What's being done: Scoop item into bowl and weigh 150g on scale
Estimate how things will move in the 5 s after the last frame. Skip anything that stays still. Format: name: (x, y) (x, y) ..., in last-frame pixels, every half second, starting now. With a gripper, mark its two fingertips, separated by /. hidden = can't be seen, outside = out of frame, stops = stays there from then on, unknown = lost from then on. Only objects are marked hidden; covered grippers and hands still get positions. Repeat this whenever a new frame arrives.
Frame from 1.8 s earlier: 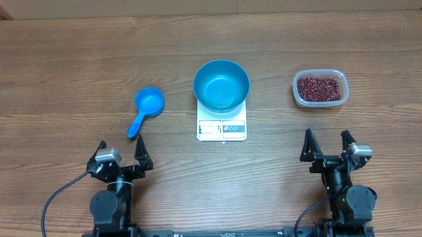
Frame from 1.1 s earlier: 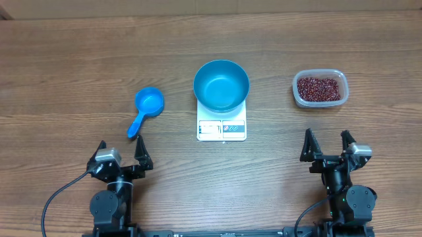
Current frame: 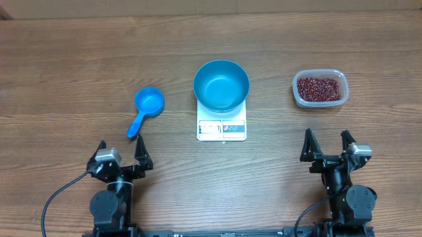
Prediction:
robot's left gripper: (106, 142)/(140, 137) (106, 142)/(140, 137) (114, 145)/(147, 142) (101, 124)/(140, 120) (120, 95)/(136, 93) (130, 118)/(151, 117) (132, 117)/(148, 119) (145, 130)/(160, 131) (146, 120)/(159, 120) (147, 117)/(157, 116) (139, 118)/(166, 115)

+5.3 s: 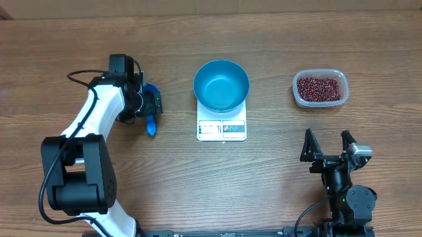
blue measuring scoop: (147, 105) (150, 103) (150, 103) (150, 104) (150, 104) (150, 95) (149, 80) (153, 58) (164, 53) (178, 51) (204, 48)
robot's left gripper: (138, 114)/(161, 108) (147, 112)/(162, 109) (145, 115)/(155, 112) (148, 114)/(159, 112) (149, 113)/(157, 111) (151, 113)/(156, 112) (150, 97)/(154, 96) (154, 68)/(158, 67) (166, 71)/(170, 69) (182, 65)/(184, 62) (203, 61)/(205, 58)
robot's right gripper: (309, 131)/(342, 132) (309, 131)/(342, 132) (309, 131)/(342, 132) (309, 131)/(342, 132) (309, 131)/(342, 132) (309, 131)/(342, 132) (309, 131)/(342, 132) (309, 131)/(342, 132) (309, 131)/(342, 132) (314, 130)/(348, 131) (307, 90)/(330, 89)

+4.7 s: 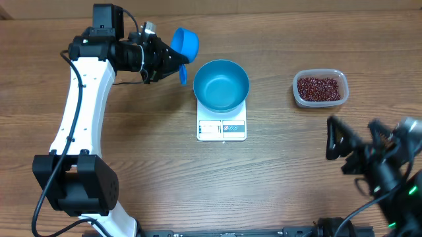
blue measuring scoop: (185, 50) (216, 47) (225, 48) (226, 45) (224, 44) (224, 43) (256, 56) (311, 63) (323, 70) (324, 76) (324, 83)
robot's left gripper: (186, 64)/(187, 60) (216, 61)/(218, 57) (227, 61)/(229, 58) (228, 60)/(230, 56) (227, 58)/(229, 54) (221, 62)/(235, 40) (222, 43)/(239, 28) (204, 51)/(224, 44) (137, 68)/(164, 57) (127, 69)/(156, 58) (127, 69)/(155, 58)
robot's right gripper: (330, 118)/(369, 121) (285, 86)/(304, 88) (222, 77)/(243, 77) (220, 68)/(231, 70) (224, 67)/(225, 67) (226, 66)/(226, 66) (259, 75)/(259, 75) (327, 75)/(327, 75) (329, 90)/(329, 90) (327, 92)/(327, 92) (327, 88)/(327, 88)

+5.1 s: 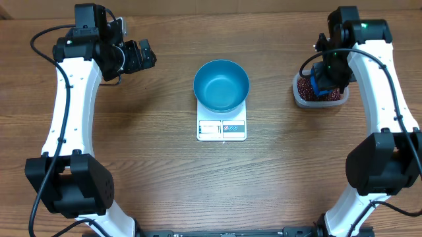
blue measuring scoop: (324, 84) (329, 89) (333, 93) (333, 92) (333, 90) (333, 89) (332, 89) (333, 86) (329, 71) (319, 80) (320, 84)
robot's right gripper: (326, 88)/(327, 88) (314, 89)/(340, 85) (328, 78)/(358, 81) (349, 90)/(371, 104) (332, 114)/(339, 128) (330, 113)/(332, 118) (332, 112)/(333, 114) (334, 101)/(334, 101) (336, 92)/(336, 92) (333, 101)/(333, 101) (331, 104)/(331, 104)

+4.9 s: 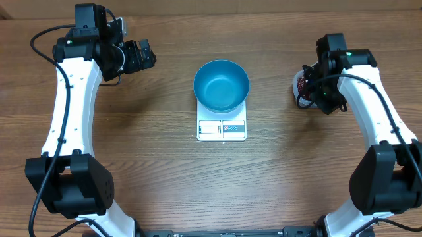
robot's right gripper: (332, 103)/(332, 103) (331, 105)/(331, 105) (321, 106)/(336, 96) (318, 103)/(332, 94) (328, 93)/(351, 87) (317, 107)/(335, 101) (315, 108)/(327, 102) (313, 111)/(324, 105) (318, 101)/(325, 97) (319, 96)/(332, 90) (331, 103)/(346, 98)

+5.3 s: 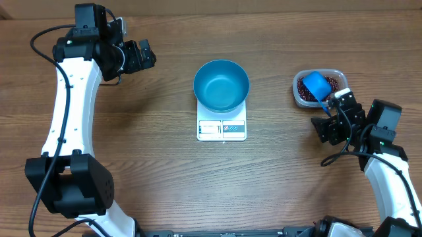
blue measuring scoop: (318, 90) (319, 90) (319, 90) (319, 90) (319, 90) (319, 89) (320, 89) (323, 84) (325, 80) (327, 77) (331, 73)
robot's right gripper: (312, 119)/(338, 107) (308, 119)/(335, 106) (313, 118)/(339, 106) (321, 110)/(331, 105) (319, 108)/(328, 104) (319, 106)/(326, 102) (322, 105)/(325, 104) (324, 102)/(324, 102) (327, 91)/(327, 91) (338, 86)/(338, 86) (338, 77)/(338, 77)

